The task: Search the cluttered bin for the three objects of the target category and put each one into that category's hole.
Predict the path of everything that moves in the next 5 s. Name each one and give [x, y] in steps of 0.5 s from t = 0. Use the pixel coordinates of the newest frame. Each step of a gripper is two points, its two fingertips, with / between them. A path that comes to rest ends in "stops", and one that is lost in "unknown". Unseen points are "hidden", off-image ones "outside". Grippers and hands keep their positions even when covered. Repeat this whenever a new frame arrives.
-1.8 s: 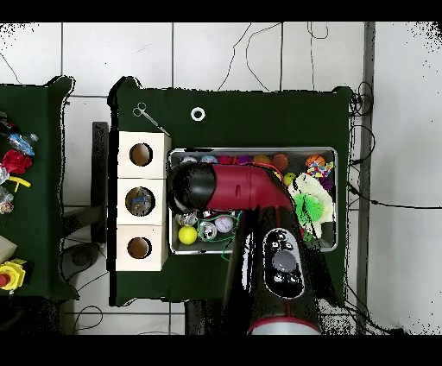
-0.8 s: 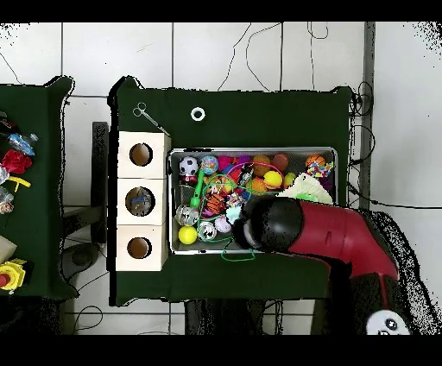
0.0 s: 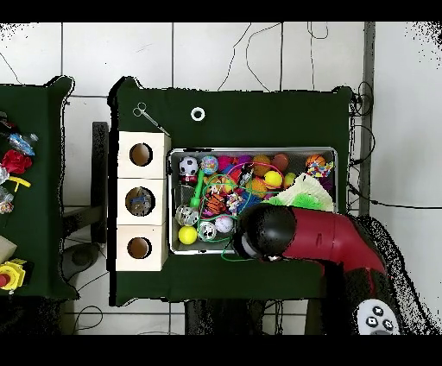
light blue cloth: hidden hidden hidden [215, 199] [203, 193] [197, 185] stops
gripper: [270, 241]/[270, 241] [262, 239]/[262, 239] [258, 228]/[258, 228] [229, 200]/[229, 200] [193, 180]/[199, 188] [196, 180]/[205, 193] [242, 188]/[250, 202] [279, 207]/[286, 220] [303, 221]/[312, 232] [325, 218]/[336, 227] [338, 207]/[350, 215]

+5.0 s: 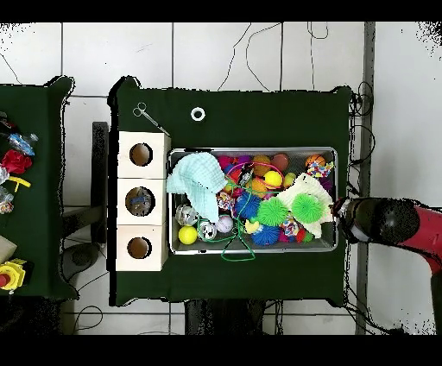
gripper: [338, 207]/[350, 215] [338, 189]/[350, 196] [329, 178]/[340, 186] [320, 162]/[331, 170] [305, 153]/[317, 160] [293, 164]/[305, 170] [290, 173]/[301, 179] [289, 182]/[301, 188] [287, 197]/[299, 202] [282, 206]/[294, 211] [285, 204]/[296, 208]

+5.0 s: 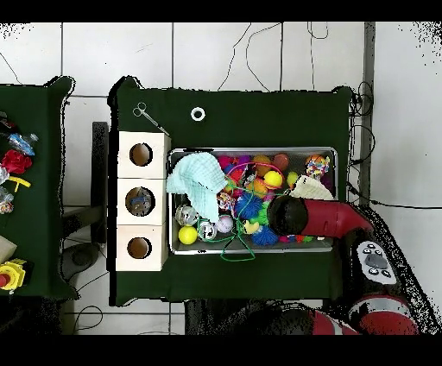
green spiky ball: [271, 213] [272, 213] [261, 204] hidden hidden hidden [231, 163] stops
green spiky ball: hidden hidden hidden hidden hidden hidden hidden [299, 216] [299, 216] [294, 216] [290, 218]
gripper: [285, 204]/[296, 208] [290, 207]/[290, 207] [283, 211]/[283, 211] [253, 207]/[253, 207] [244, 194]/[244, 194] [239, 181]/[251, 191] [259, 176]/[270, 186] [308, 184]/[317, 196] [315, 214]/[325, 225] [295, 216]/[305, 225] [282, 225]/[290, 232]

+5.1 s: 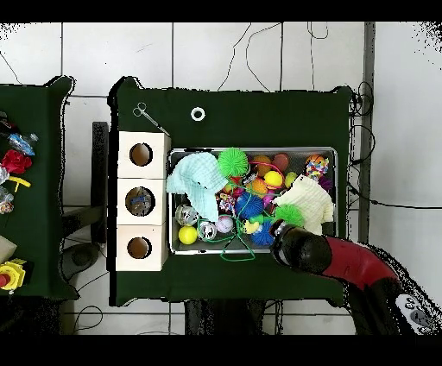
green spiky ball: [289, 218] [284, 218] [256, 196] [215, 178] [200, 189] stops
gripper: [281, 226]/[288, 232] [282, 229]/[282, 229] [255, 206]/[255, 206] [209, 180]/[216, 184] [217, 180]/[230, 189] [256, 195]/[267, 205] [310, 227]/[320, 237] [327, 246]/[338, 255] [320, 224]/[331, 232] [329, 199]/[340, 207] [327, 194]/[338, 202]

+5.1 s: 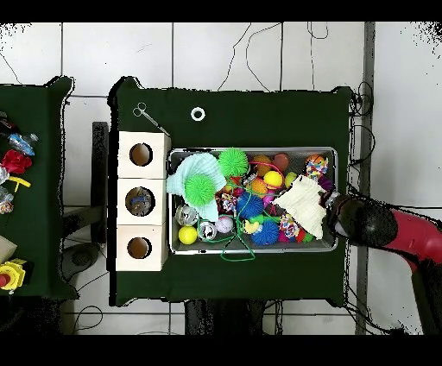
cream cloth: [304, 204] [303, 204] [301, 203] [298, 204] [299, 203] [302, 204] [295, 198] [267, 183] [244, 177] [242, 169] [249, 169]
multicoloured knobbly ball: [317, 166] [316, 167] [314, 168] [307, 170] [302, 171] [303, 169] [302, 168] [300, 168] [299, 168] [302, 168] [305, 174]
gripper: [326, 194]/[336, 202] [316, 188]/[327, 194] [309, 189]/[321, 195] [304, 195]/[314, 200] [310, 197]/[310, 197] [319, 196]/[319, 196] [315, 192]/[315, 192] [286, 176]/[286, 176] [264, 171]/[264, 171] [258, 168]/[271, 176] [281, 175]/[294, 184]

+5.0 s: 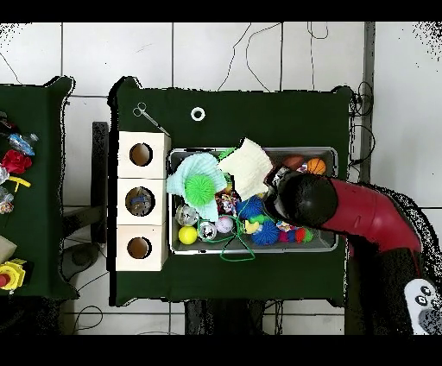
gripper: [281, 175]/[294, 184] [314, 190]/[326, 199] [329, 203]/[341, 212] [324, 203]/[336, 211] [322, 198]/[334, 206] [325, 191]/[336, 199] [324, 180]/[336, 188] [313, 168]/[324, 175] [306, 166]/[317, 173] [303, 170]/[314, 177] [303, 171]/[315, 178]

